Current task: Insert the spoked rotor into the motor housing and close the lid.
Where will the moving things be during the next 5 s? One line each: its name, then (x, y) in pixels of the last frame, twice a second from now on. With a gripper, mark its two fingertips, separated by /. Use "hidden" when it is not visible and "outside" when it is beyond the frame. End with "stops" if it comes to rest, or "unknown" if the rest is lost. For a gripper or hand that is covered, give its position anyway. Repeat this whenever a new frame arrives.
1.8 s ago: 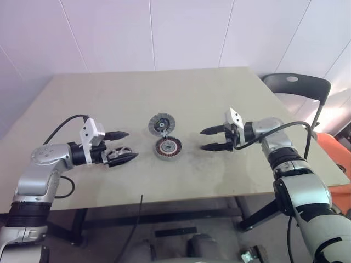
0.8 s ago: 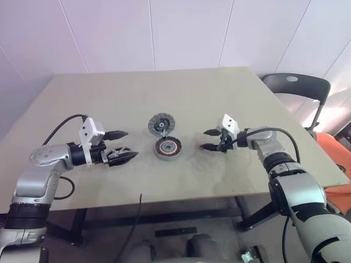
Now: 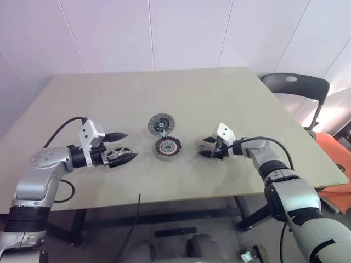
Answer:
small metal gear: (202, 148) (199, 148) (195, 149) (194, 149) (194, 149) (194, 149) (194, 149) (186, 146) (168, 140) (160, 140) (160, 143)
round gray motor lid: (162, 124) (158, 126) (155, 126) stops
left gripper: (128, 135)/(138, 154) (127, 135)/(137, 154) (126, 135)/(137, 153) (126, 136)/(138, 154) (126, 137)/(138, 155) (127, 138)/(138, 156) (127, 139)/(139, 157) (125, 141)/(136, 160) (122, 146)/(134, 164) stops
right gripper: (202, 140)/(198, 153) (199, 142)/(194, 152) (195, 144)/(191, 152) (191, 144)/(186, 152) (191, 145)/(187, 153) (190, 146)/(187, 152) (190, 147)/(187, 152) (182, 144)/(180, 149) (164, 137)/(163, 143) (157, 137)/(156, 143) (157, 140)/(156, 145)

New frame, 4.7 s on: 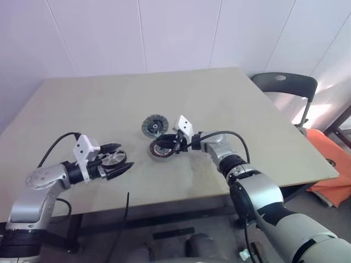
small metal gear: (159, 141) (160, 144) (160, 146) hidden hidden (161, 147) (162, 148) (162, 148) (162, 148) hidden hidden

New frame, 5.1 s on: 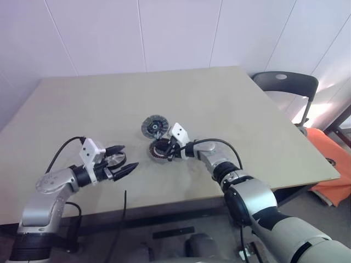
right gripper: (155, 144)/(155, 147) (157, 142)/(156, 145) (146, 129)/(145, 131) (149, 135)/(148, 138) (155, 147)/(155, 150) (157, 145)/(156, 147) (156, 145)/(155, 148) (157, 132)/(156, 134) (158, 135)/(157, 137) (160, 137)/(158, 139) (160, 139)/(159, 141)

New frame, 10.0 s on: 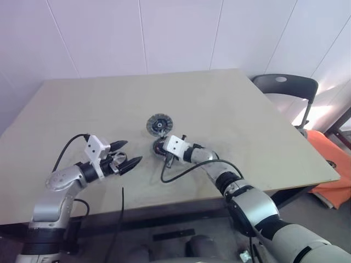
spoked rotor: (115, 161) (115, 161) (115, 161) (115, 161) (115, 161) (117, 159) (117, 159) (118, 159) (119, 160) (119, 161) (122, 159)
left gripper: (128, 141)/(143, 156) (128, 141)/(143, 156) (128, 141)/(143, 156) (122, 151)/(136, 167) (95, 164)/(113, 174) (102, 170)/(118, 169) (112, 163)/(117, 162) (115, 160)/(117, 156) (115, 160)/(116, 156) stops
right gripper: (160, 143)/(159, 145) (162, 131)/(161, 133) (160, 130)/(159, 132) (164, 137)/(164, 139) (162, 144)/(162, 146) (162, 145)/(162, 147) (163, 145)/(163, 147) stops

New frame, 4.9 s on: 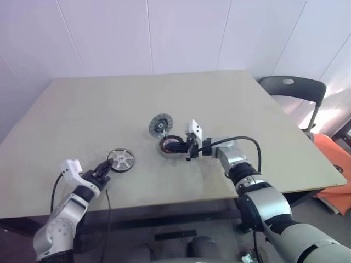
spoked rotor: (121, 160) (128, 156) (136, 153) (144, 150) (154, 145) (164, 141) (169, 144) stops
left gripper: (111, 161)/(112, 158) (118, 157)/(119, 154) (124, 153)/(126, 150) (132, 149)/(133, 147) (142, 145)/(143, 143) (152, 141)/(153, 138) (157, 144)/(158, 141) (160, 141)/(161, 139) (161, 141)/(162, 139) (152, 143)/(154, 141) (144, 145)/(147, 143)
right gripper: (165, 146)/(165, 148) (165, 146)/(165, 148) (166, 146)/(166, 148) (168, 146)/(168, 148) (177, 146)/(177, 148) (185, 146)/(185, 147) (188, 144)/(188, 145) (188, 148)/(188, 150) (189, 148)/(189, 150) stops

